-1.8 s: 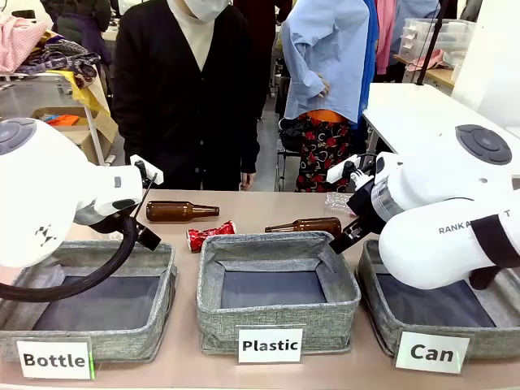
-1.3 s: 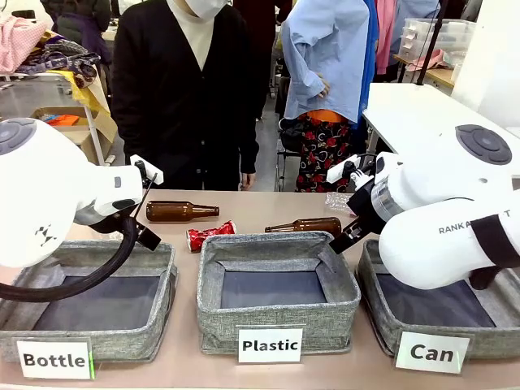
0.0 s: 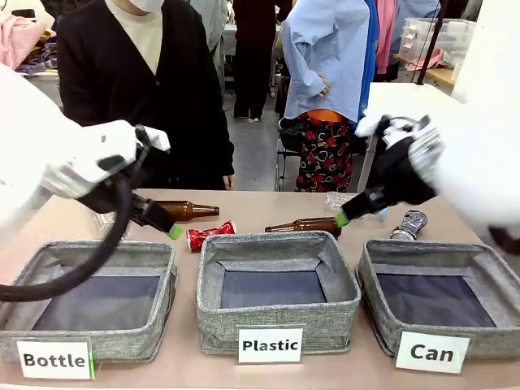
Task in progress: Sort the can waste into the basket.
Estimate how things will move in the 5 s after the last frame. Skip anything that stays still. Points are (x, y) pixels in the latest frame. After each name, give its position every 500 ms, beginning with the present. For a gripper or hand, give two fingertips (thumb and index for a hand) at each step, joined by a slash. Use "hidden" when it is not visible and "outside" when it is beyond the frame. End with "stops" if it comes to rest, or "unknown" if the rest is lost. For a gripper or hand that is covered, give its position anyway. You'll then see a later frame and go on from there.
small plastic bottle with blue cap: (356, 206) (356, 206) (356, 206) (356, 206) (356, 206) (356, 206) (356, 206) (356, 203) (310, 170) (250, 156) (254, 212)
hand on the left: outside outside outside outside outside outside outside outside (191, 163)/(194, 173) (225, 147)/(230, 168) (250, 196)/(244, 222)
hand on the right: (227, 187)/(230, 193) (237, 187)/(240, 193) (240, 188)/(244, 194) (237, 189)/(241, 195) (251, 187)/(256, 193) (277, 184)/(282, 189) (322, 195)/(346, 190) (331, 201)/(366, 195) (285, 165)/(315, 161) (234, 142)/(259, 149) (235, 177)/(244, 183)
robot's left gripper: (176, 236)/(146, 222) (73, 169)/(58, 182) outside outside outside stops
robot's right gripper: (368, 212)/(337, 221) (464, 177)/(446, 150) outside outside outside (497, 181)/(454, 162) (503, 182)/(458, 165) (474, 197)/(432, 182) (481, 202)/(439, 186) (460, 213)/(420, 198) (438, 225)/(401, 212)

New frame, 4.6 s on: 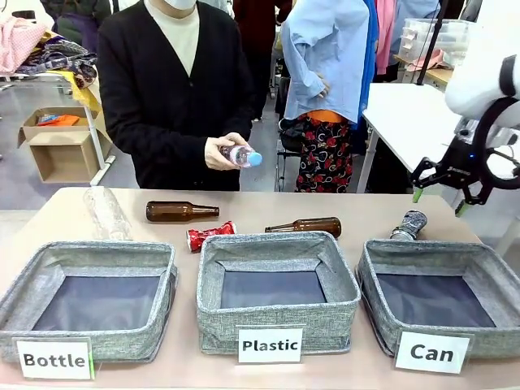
crushed black can: (409, 227) (409, 227) (409, 227) (412, 228) (415, 226) (439, 194) (457, 199) (471, 215) (477, 237) (442, 275) (412, 295)
small plastic bottle with blue cap: (239, 155) (258, 226) (264, 282) (259, 272) (258, 269) stops
brown glass bottle: (305, 228) (305, 228) (305, 228) (305, 228) (305, 228) (305, 228) (305, 228) (305, 228) (305, 228) (303, 227) (264, 191)
hand on the left: (233, 143)/(239, 167) (254, 209)/(245, 236) (262, 245)/(246, 271) (210, 165)/(206, 176) outside outside outside outside outside (170, 180)/(165, 185) (194, 165)/(191, 180)
hand on the right: (225, 138)/(249, 149) (237, 187)/(243, 192) outside (232, 189)/(237, 194) (226, 190)/(231, 195) (228, 190)/(234, 195) (249, 189)/(256, 192) (274, 188)/(283, 188) (298, 204)/(310, 204) (310, 229)/(324, 230) (267, 191)/(279, 201)
robot's right gripper: (455, 215)/(416, 201) (435, 229)/(398, 217) (430, 241)/(396, 231) (423, 242)/(401, 235) (419, 239)/(405, 234) (435, 205)/(420, 200) (475, 210)/(459, 209) (512, 245)/(509, 255) (488, 229)/(494, 243) (480, 230)/(492, 254) (479, 232)/(492, 255)

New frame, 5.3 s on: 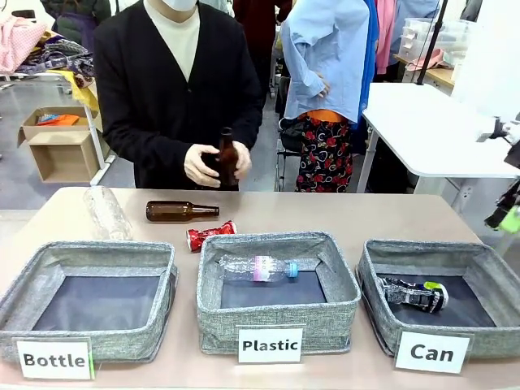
brown glass bottle: (227, 158) (181, 174) (119, 253) (93, 296) stops
brown glass bottle: (180, 211) (180, 211) (180, 211) (180, 211) (180, 211) (180, 211) (180, 211) (180, 211) (180, 211) (177, 208) (162, 193)
hand on the left: (218, 150)/(218, 175) (186, 164)/(183, 193) (134, 241)/(106, 265) (140, 233)/(119, 248) (190, 145)/(197, 157) (194, 148)/(198, 157) (193, 149)/(197, 158) (191, 153)/(192, 161) (190, 178)/(185, 186) (178, 211)/(170, 221) (157, 178)/(153, 202)
hand on the right: (224, 154)/(237, 175) (219, 158)/(223, 175) (226, 171)/(231, 179) (229, 180)/(236, 186) (228, 189)/(234, 194) (226, 189)/(231, 194) (229, 190)/(235, 195) (227, 190)/(232, 195) (233, 190)/(239, 195) stops
robot's left gripper: outside outside outside outside outside outside (2, 169)/outside (0, 172)/outside (98, 209)/(86, 200) (129, 227)/(137, 204) outside
robot's right gripper: (491, 228)/(505, 228) (510, 204)/outside (503, 194)/(513, 148) (504, 198)/(515, 153) stops

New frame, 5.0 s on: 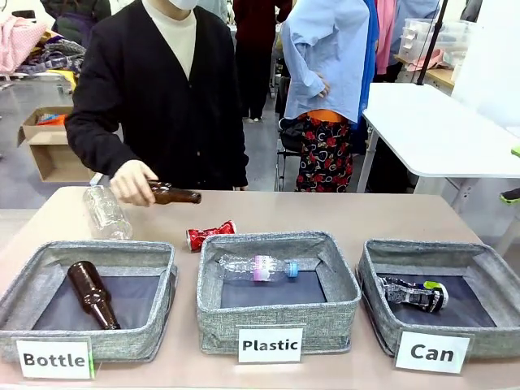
large clear plastic bottle: (107, 213) hidden hidden hidden (107, 213) (107, 213) (107, 212) (110, 207) (142, 184) (245, 232) (271, 281)
brown glass bottle: (162, 193) (142, 239) (131, 284) stops
hand on the left: (157, 178)/(153, 202) (143, 221)/(129, 245) (136, 261)/(116, 281) (160, 188)/(151, 199) (173, 144)/(171, 150) (170, 148)/(169, 153) (149, 163)/(139, 171) (116, 184)/(87, 199) (143, 165)/(119, 186) (226, 216)/(211, 233) (248, 263)/(239, 275)
hand on the right: (236, 190)/(241, 195) (235, 189)/(241, 195) (234, 188)/(240, 194) (227, 190)/(233, 195) (223, 190)/(228, 195) (225, 190)/(230, 195) (230, 191)/(235, 196) (234, 191)/(240, 196) outside (236, 189)/(241, 195) (236, 189)/(241, 194)
robot's left gripper: outside outside outside outside (71, 174)/(80, 162) (142, 207)/(147, 189) (133, 198)/(141, 180) (187, 197)/(198, 176) (7, 150)/(45, 131) outside outside

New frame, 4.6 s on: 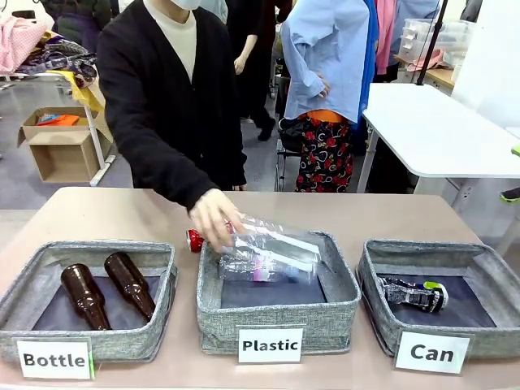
large clear plastic bottle: (266, 246) (272, 289) stops
hand on the left: (244, 231)/(230, 245) (249, 271)/(241, 283) (204, 220)/(198, 228) (178, 189)/(171, 195) outside outside outside outside outside outside outside
robot's left gripper: outside outside outside (29, 115)/(33, 131) (160, 168)/(149, 160) (186, 217)/(179, 196) (188, 218)/(181, 198) (200, 232)/(194, 211) (204, 247)/(199, 226) (209, 248)/(204, 229) (207, 247)/(206, 241)

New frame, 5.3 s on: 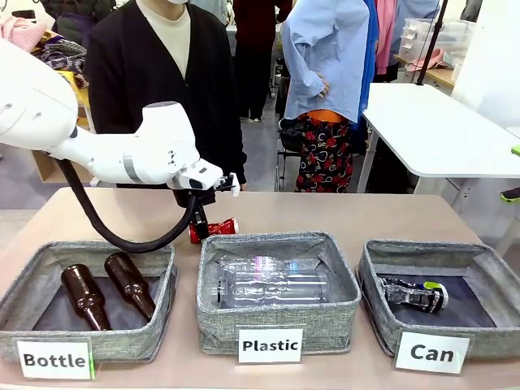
crushed red can: (214, 231) (197, 199) (165, 192) (133, 210) (203, 214) (356, 213) (435, 220) (449, 224) (440, 253) (432, 297) (434, 301)
robot's left gripper: (208, 247)/(205, 234) (204, 231)/(203, 228) (174, 194)/(174, 194) (129, 242)/(129, 242) (178, 238)/(178, 238) (355, 240)/(355, 240) (433, 249)/(433, 249) (445, 255)/(434, 240) (444, 259)/(428, 232) (445, 258)/(428, 228) (421, 236)/(402, 211)
robot's right gripper: (505, 197)/(516, 152) (505, 197)/(516, 152) (505, 197)/(516, 152) (505, 197)/(516, 152) outside outside outside outside outside outside outside

